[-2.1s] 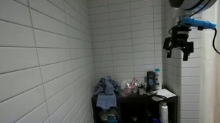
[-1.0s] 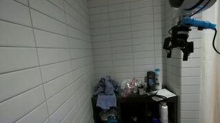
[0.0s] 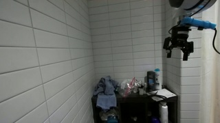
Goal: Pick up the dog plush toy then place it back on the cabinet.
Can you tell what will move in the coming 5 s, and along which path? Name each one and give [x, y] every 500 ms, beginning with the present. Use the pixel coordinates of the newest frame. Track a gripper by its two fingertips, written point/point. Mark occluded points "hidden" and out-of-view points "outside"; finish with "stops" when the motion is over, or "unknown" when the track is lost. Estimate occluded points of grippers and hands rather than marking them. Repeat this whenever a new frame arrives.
gripper: [184, 62]/[169, 59] [184, 62]/[169, 59] [184, 62]/[169, 59] [178, 61]/[164, 58] [161, 60]/[148, 57] [157, 64]/[146, 61] [155, 71]/[144, 69] [154, 73]/[143, 71] [149, 66]/[140, 64] [147, 71]/[138, 69] [146, 72]/[136, 69]

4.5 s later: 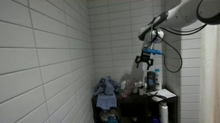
gripper: [147, 70]/[138, 68] [146, 72]/[137, 70] [145, 71]/[136, 69] [147, 77]/[138, 74] [146, 79]/[137, 77] [146, 82]/[136, 80] [145, 80]/[136, 78] [143, 81]/[134, 79] [144, 83]/[135, 81] [146, 84]/[137, 82] [146, 85]/[137, 84]

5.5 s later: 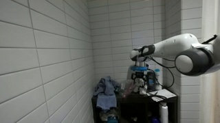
gray and white dog plush toy: [140, 87] [140, 87] [140, 87] [140, 87] [140, 87] [140, 87] [140, 87] [139, 87] [139, 87] [138, 83] [136, 73]
clear zip bag with pink seal: [126, 88] [126, 88] [126, 88] [126, 88] [126, 88] [126, 88] [126, 88] [126, 88] [126, 88] [128, 88] [132, 89]
gripper: [144, 86]/[135, 84] [144, 84]/[135, 83] [144, 84]/[135, 83] [144, 84]/[135, 83] [144, 84]/[134, 83] [144, 84]/[134, 83] [142, 84]/[133, 82] [140, 84]/[133, 82] [139, 83]/[136, 83] [137, 82]/[136, 82] [136, 70]/[134, 69]

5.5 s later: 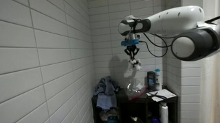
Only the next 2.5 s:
gray and white dog plush toy: [135, 65] [141, 66] [150, 68] [155, 79] [153, 93] [153, 93]
clear zip bag with pink seal: [135, 90] [137, 96] hidden hidden hidden hidden
gripper: [134, 59]/[132, 59] [138, 62]/[137, 62] [150, 57]/[149, 57] [156, 55]/[153, 55] [150, 55]/[142, 56] [146, 55]/[136, 57]

